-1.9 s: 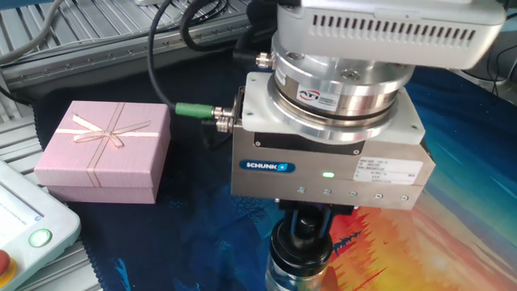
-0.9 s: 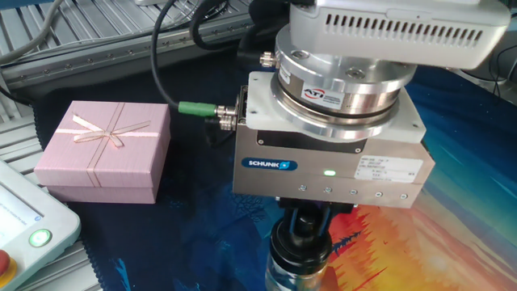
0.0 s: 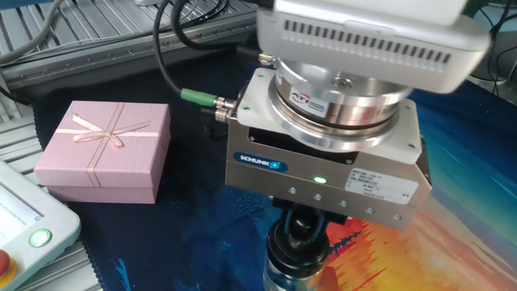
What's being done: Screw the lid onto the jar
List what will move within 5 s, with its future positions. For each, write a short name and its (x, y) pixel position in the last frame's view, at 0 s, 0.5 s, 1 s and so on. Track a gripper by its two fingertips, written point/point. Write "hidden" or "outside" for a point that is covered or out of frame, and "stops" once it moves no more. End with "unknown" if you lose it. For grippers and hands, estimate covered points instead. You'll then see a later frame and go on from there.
black lid with knob: (298, 242) (294, 242) (288, 245) (287, 248) stops
clear glass jar: (292, 279) (288, 279) (282, 282) (282, 284) stops
robot gripper: (287, 231)/(315, 239) (279, 232)/(307, 241) (272, 234)/(301, 245) (271, 235)/(298, 249) (271, 235)/(295, 252) (266, 233)/(293, 254) (259, 225)/(300, 257) (262, 226)/(306, 258) (264, 235)/(317, 253) (265, 240)/(319, 247) (270, 243)/(317, 245)

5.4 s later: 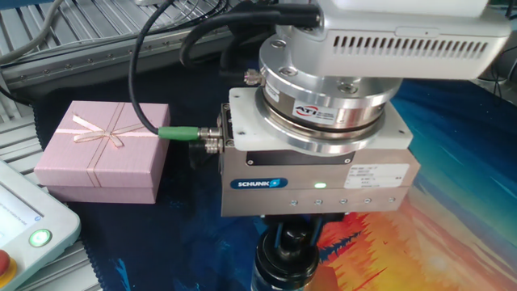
black lid with knob: (288, 251) (288, 251) (279, 244) (276, 244) (274, 243) (270, 242) (266, 238) (267, 240) (267, 245) stops
clear glass jar: (282, 287) (281, 286) (274, 281) (272, 281) (269, 280) (266, 278) (262, 274) (263, 276) (263, 280) stops
robot gripper: (278, 247)/(313, 245) (279, 246)/(309, 246) (269, 235)/(299, 238) (265, 235)/(296, 239) (261, 234)/(292, 240) (256, 230)/(286, 240) (253, 224)/(280, 237) (253, 223)/(277, 241) (253, 227)/(277, 246) (249, 225)/(281, 251) (245, 222)/(286, 252)

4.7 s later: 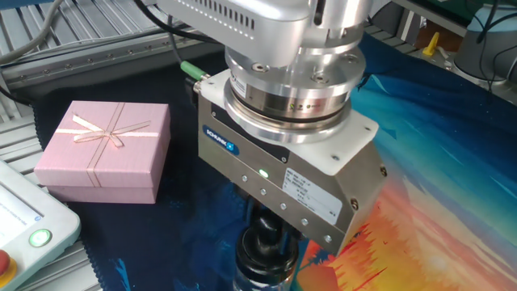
robot gripper: (247, 223)/(284, 253) (243, 221)/(288, 251) (251, 230)/(307, 244) (255, 238)/(303, 245) (257, 245)/(295, 247) (258, 249)/(291, 247) (250, 247)/(299, 244) (257, 251)/(288, 250) (253, 246)/(284, 247) (253, 242)/(283, 247) (253, 238)/(283, 248)

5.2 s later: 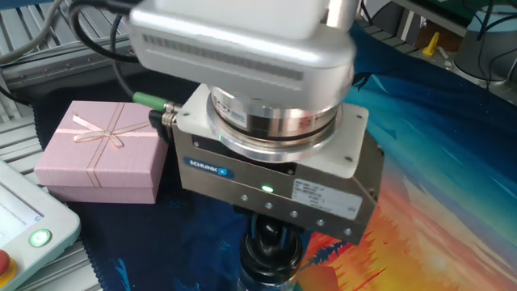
black lid with knob: (271, 249) (270, 252) (269, 255) (273, 258) (274, 259) (275, 259) (275, 259) (272, 259) (270, 258) (268, 256) (266, 255)
robot gripper: (254, 237)/(283, 248) (251, 236)/(277, 253) (249, 236)/(271, 258) (248, 236)/(286, 267) (240, 230)/(303, 267) (256, 243)/(313, 259) (256, 250)/(306, 256) (255, 250)/(294, 255) (255, 248)/(286, 253) (252, 243)/(283, 252) (250, 238)/(280, 251)

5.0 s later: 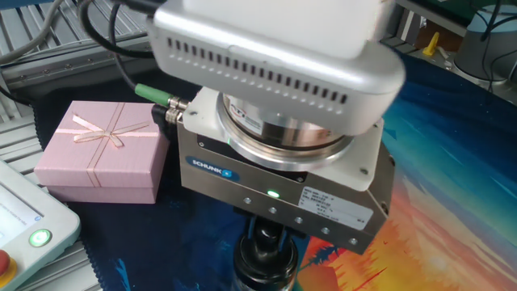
black lid with knob: (266, 255) (265, 258) (264, 261) (258, 263) (250, 265) (249, 266) (246, 266) (245, 267) (247, 270) stops
robot gripper: (250, 238)/(280, 251) (249, 241)/(279, 255) (247, 244)/(277, 259) (240, 246)/(269, 262) (233, 245)/(259, 264) (230, 247)/(252, 269) (225, 248)/(245, 273) (225, 248)/(245, 274) (227, 250)/(254, 277) (223, 249)/(265, 280) (219, 258)/(270, 278)

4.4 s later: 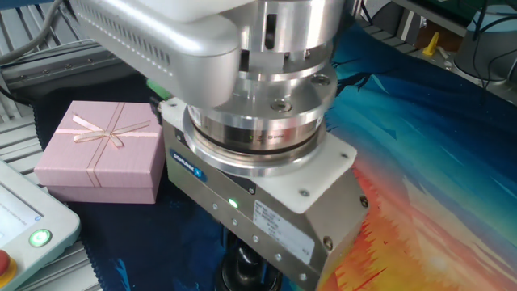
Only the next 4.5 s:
black lid with knob: (248, 271) (248, 271) (249, 272) (249, 272) (250, 272) (245, 270) (241, 268) (238, 267) stops
robot gripper: (224, 247)/(263, 280) (220, 256)/(269, 278) (218, 266)/(274, 276) (221, 277)/(278, 277) (233, 275)/(267, 276) (230, 270)/(263, 273) (225, 266)/(257, 271) (220, 262)/(252, 270) (219, 259)/(250, 271) (212, 254)/(239, 274)

